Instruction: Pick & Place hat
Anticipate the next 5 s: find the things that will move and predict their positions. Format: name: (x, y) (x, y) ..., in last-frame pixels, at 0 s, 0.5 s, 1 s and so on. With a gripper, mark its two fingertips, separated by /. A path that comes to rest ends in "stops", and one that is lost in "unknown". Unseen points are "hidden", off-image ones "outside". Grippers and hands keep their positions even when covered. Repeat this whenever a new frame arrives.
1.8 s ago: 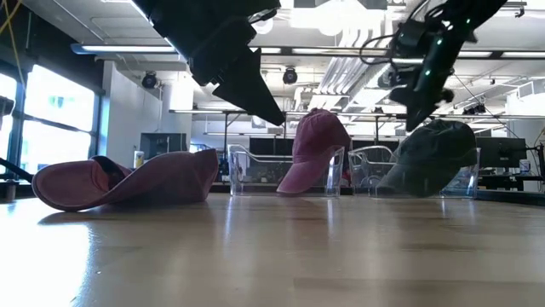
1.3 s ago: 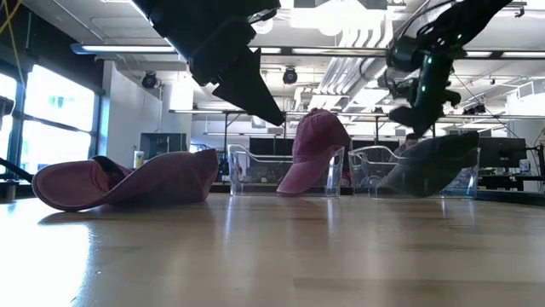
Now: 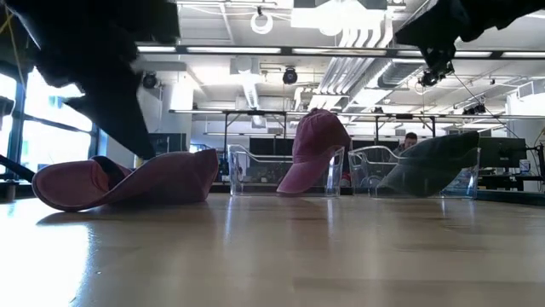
pink baseball cap: (128, 180) (196, 180) (308, 171) (302, 176) (305, 181) (321, 182) (335, 180) (333, 183) (320, 187) (327, 185) (357, 165)
robot's left gripper: (149, 147)/(153, 155) (167, 187)/(173, 195) (214, 168)/(209, 172) (193, 138)/(181, 154) (200, 140)/(193, 146) (196, 191)/(187, 204) (219, 138)/(213, 149) (281, 156)/(268, 167) (228, 129)/(219, 140) (241, 131)/(233, 141) (243, 130)/(235, 140)
robot's right gripper: (396, 39)/(396, 39) (399, 35)/(398, 35) (400, 36)/(400, 37) (400, 50)/(400, 51) (347, 75)/(338, 84) (340, 174)/(329, 169) (370, 158)/(352, 163) (400, 120)/(383, 123) (344, 118)/(330, 121) (361, 184)/(349, 180) (390, 183)/(389, 183)

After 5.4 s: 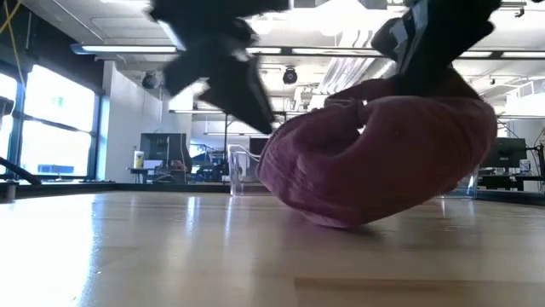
pink baseball cap: (381, 149) (427, 153) (396, 176) (367, 191) (353, 175) (355, 175) (383, 175) (408, 178) (402, 181) (383, 182) (383, 182)
robot's left gripper: (273, 122)/(271, 131) (362, 174)/(360, 176) (290, 214)/(284, 220) (289, 204)/(282, 212) (302, 149)/(298, 159) (231, 176)/(231, 179) (273, 215)/(273, 215) (278, 214)/(278, 214) (252, 175)/(252, 175) (271, 162)/(271, 162) (316, 140)/(316, 140)
robot's right gripper: (402, 95)/(400, 96) (463, 84)/(459, 85) (441, 109)/(440, 110) (409, 163)/(408, 163) (379, 134)/(379, 135) (383, 135)/(383, 136) (370, 127)/(369, 127) (388, 169)/(387, 169) (388, 118)/(384, 122) (393, 116)/(381, 120) (483, 120)/(428, 122)

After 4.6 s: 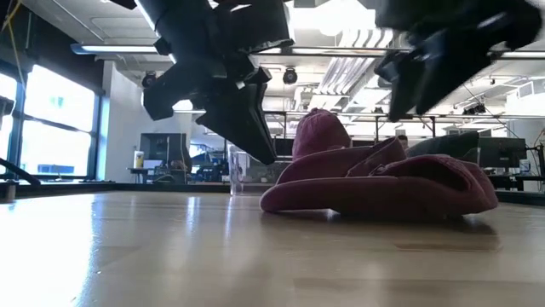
pink baseball cap: (383, 182) (383, 182) (383, 182) (367, 169) (343, 165) (322, 173) (313, 174) (313, 169) (328, 133) (315, 154) (338, 139)
robot's left gripper: (272, 161)/(272, 161) (328, 144)/(327, 145) (322, 195)/(309, 220) (314, 188)/(314, 189) (305, 141)/(305, 141) (267, 166)/(266, 166) (248, 169)/(248, 169) (259, 156)/(258, 156) (238, 126)/(238, 126) (232, 130)/(232, 130) (251, 117)/(251, 118)
robot's right gripper: (415, 115)/(393, 120) (493, 128)/(431, 132) (517, 136)/(440, 135) (507, 149)/(442, 134) (424, 157)/(400, 135) (417, 137)/(410, 138) (448, 157)/(407, 153) (387, 229)/(356, 200) (436, 151)/(422, 152) (470, 130)/(399, 143) (360, 146)/(351, 145)

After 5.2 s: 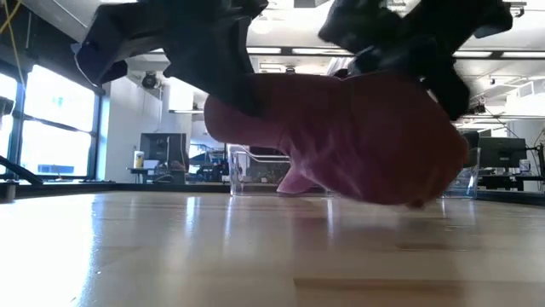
pink baseball cap: (347, 133) (358, 139) (363, 143) (359, 143) (351, 145) (353, 146) (349, 147) (320, 152) (307, 137) (306, 126) (299, 124)
robot's left gripper: (260, 111)/(260, 112) (265, 109)/(265, 110) (262, 117)/(261, 117) (265, 115)/(265, 115) (258, 119)/(258, 120) (259, 119)/(259, 119) (258, 119)/(257, 120) (251, 115)/(251, 115) (243, 113)/(243, 113) (236, 115)/(236, 115) (234, 138)/(227, 141)
robot's right gripper: (317, 150)/(316, 149) (320, 133)/(320, 132) (382, 138)/(367, 138) (334, 157)/(334, 157) (339, 143)/(339, 142) (336, 159)/(334, 156) (431, 116)/(395, 115) (462, 204)/(408, 180) (405, 203)/(374, 170) (386, 179)/(384, 178) (356, 86)/(355, 86)

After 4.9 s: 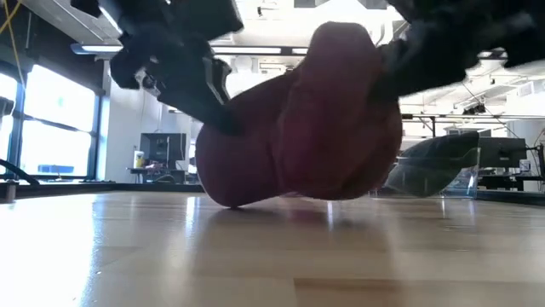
pink baseball cap: (305, 126) (276, 117) (281, 78) (290, 115) (295, 138) (293, 148) (292, 153) (294, 157) stops
robot's left gripper: (241, 131)/(236, 132) (188, 107)/(183, 117) (177, 85)/(179, 96) (186, 84)/(190, 94) (189, 83)/(193, 92) (189, 84)/(193, 94) (190, 83)/(195, 93) (192, 84)/(196, 93) (194, 82)/(198, 91) (197, 45)/(194, 47) (32, 82)/outside
robot's right gripper: (370, 97)/(368, 98) (300, 30)/(300, 31) (292, 18)/(292, 18) (287, 62)/(287, 62) (300, 91)/(301, 91) (311, 86)/(319, 88) (278, 73)/(281, 76) (307, 138)/(308, 138) (310, 99)/(311, 99) (337, 79)/(337, 79) (345, 95)/(344, 95)

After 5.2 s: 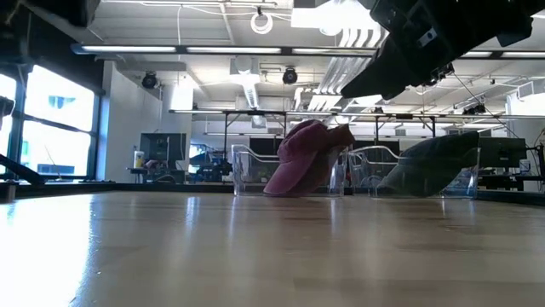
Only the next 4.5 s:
dark green baseball cap: hidden hidden hidden (181, 174) (259, 167) (309, 161) (314, 157) (319, 156) (339, 152) (375, 136)
robot's left gripper: outside outside outside (245, 187)/(241, 189) (194, 121)/(170, 126) (168, 157)/(152, 163) (198, 123)/(197, 133) (256, 86)/(250, 87) (344, 147)/(336, 144) (351, 168)/(340, 166)
robot's right gripper: (343, 92)/(343, 93) (341, 90)/(341, 91) (341, 88)/(341, 88) (380, 46)/(380, 46) (376, 53)/(375, 54) (337, 130)/(335, 133) (396, 87)/(381, 101) (460, 23)/(388, 61) (465, 39)/(456, 44) outside

